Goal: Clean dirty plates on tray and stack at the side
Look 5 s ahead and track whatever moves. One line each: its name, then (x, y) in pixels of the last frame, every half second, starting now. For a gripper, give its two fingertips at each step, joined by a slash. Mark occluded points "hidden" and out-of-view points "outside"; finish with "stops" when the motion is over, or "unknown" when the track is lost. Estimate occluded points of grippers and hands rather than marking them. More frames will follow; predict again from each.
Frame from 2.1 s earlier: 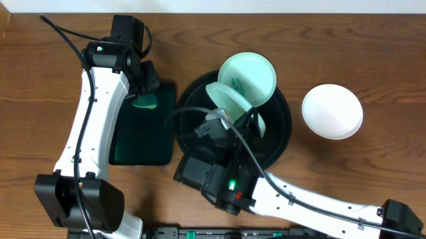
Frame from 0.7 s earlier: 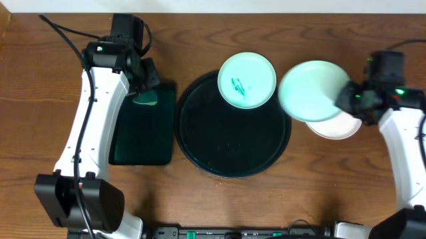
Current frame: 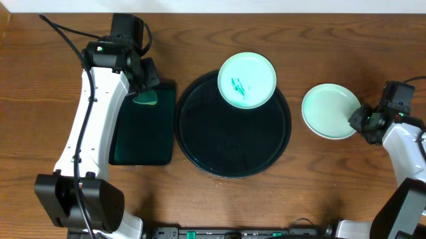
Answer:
mint green plate: (247, 80) (246, 81) (244, 81) (241, 86) (236, 103) (230, 120) stops
green sponge: (145, 96) (145, 96) (146, 97) (146, 98) (146, 98) (147, 99) (168, 107) (188, 114) (208, 122) (217, 124) (225, 127)
robot's left gripper: (141, 83)/(143, 83) (141, 83)/(143, 83) (142, 86)/(144, 85) (142, 87)/(144, 86) (142, 87)/(144, 86) (142, 87)/(144, 86) (148, 90)/(150, 89) (163, 94)/(165, 94) (208, 116)/(209, 115) (222, 122)/(223, 121) (217, 124)/(218, 123)
robot's right gripper: (358, 121)/(364, 126) (321, 70)/(334, 73) (273, 73)/(282, 70) (266, 75)/(266, 75) (264, 90)/(264, 90) (255, 113)/(262, 112) (252, 111)/(259, 109) (256, 115)/(256, 115) stops

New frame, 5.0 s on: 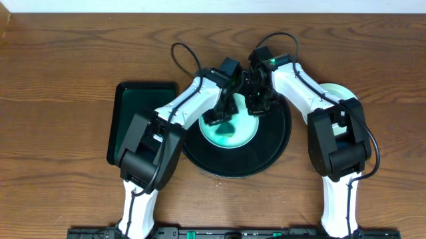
green sponge: (225, 127) (228, 128) (230, 128) (230, 129) (221, 128) (223, 130) (217, 129) (225, 126) (212, 125) (230, 130) (220, 120)
robot's left gripper: (220, 122)/(222, 121) (220, 123)/(221, 122) (219, 123)/(221, 122) (232, 119)/(233, 119) (214, 120)/(216, 120) (226, 119)/(227, 118) (213, 120)/(215, 120) (231, 117)/(232, 117) (206, 119)/(208, 118) (232, 123)/(233, 123) (217, 112)/(219, 112)

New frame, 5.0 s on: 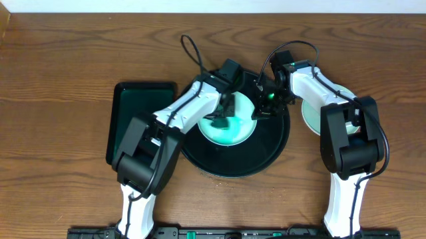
mint green plate: (227, 118) (228, 116) (229, 114) (238, 100) (243, 89) (251, 86) (301, 88) (338, 103) (332, 111) stops
green sponge: (220, 120) (186, 113) (151, 106) (144, 105) (144, 105) (144, 105) (144, 106) (143, 106) (141, 108) (140, 118) (140, 124)
robot's left gripper: (217, 112)/(219, 112) (176, 92)/(177, 92) (141, 94)/(143, 94) (138, 96)/(140, 95) (138, 96)/(140, 95) (138, 96)/(140, 95) (138, 97)/(140, 96) (138, 97)/(140, 96) (137, 97)/(139, 97) (138, 113)/(141, 113) (128, 127)/(150, 124)
robot's right gripper: (254, 119)/(254, 119) (254, 119)/(254, 119) (256, 109)/(256, 109) (266, 94)/(266, 94) (262, 87)/(262, 87) (268, 99)/(268, 99) (344, 92)/(344, 92) (358, 118)/(365, 122) (329, 87)/(355, 97) (288, 86)/(315, 87) (288, 89)/(315, 90)

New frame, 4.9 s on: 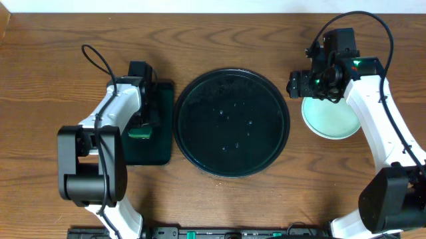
robot's left gripper: (131, 126)/(151, 123) (108, 103)/(135, 98) (106, 102)/(134, 97) (106, 102)/(134, 97) (106, 102)/(134, 97) (106, 103)/(134, 97) (106, 103)/(134, 97) (105, 103)/(134, 97) (106, 103)/(134, 97) (104, 99)/(132, 93) (98, 112)/(128, 108)
robot's right gripper: (288, 88)/(315, 90) (296, 75)/(326, 75) (322, 90)/(367, 85) (339, 85)/(390, 79) (322, 98)/(365, 95) (322, 124)/(362, 125) (314, 133)/(350, 133) (304, 138)/(340, 134) stops

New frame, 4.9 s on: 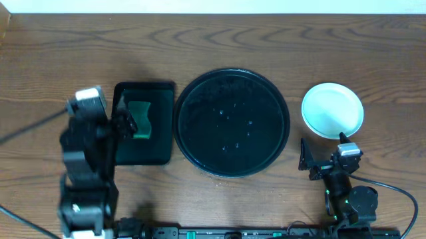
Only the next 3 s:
robot's left gripper: (93, 103)/(124, 98) (109, 134)/(137, 131) (111, 140)/(137, 137) stops

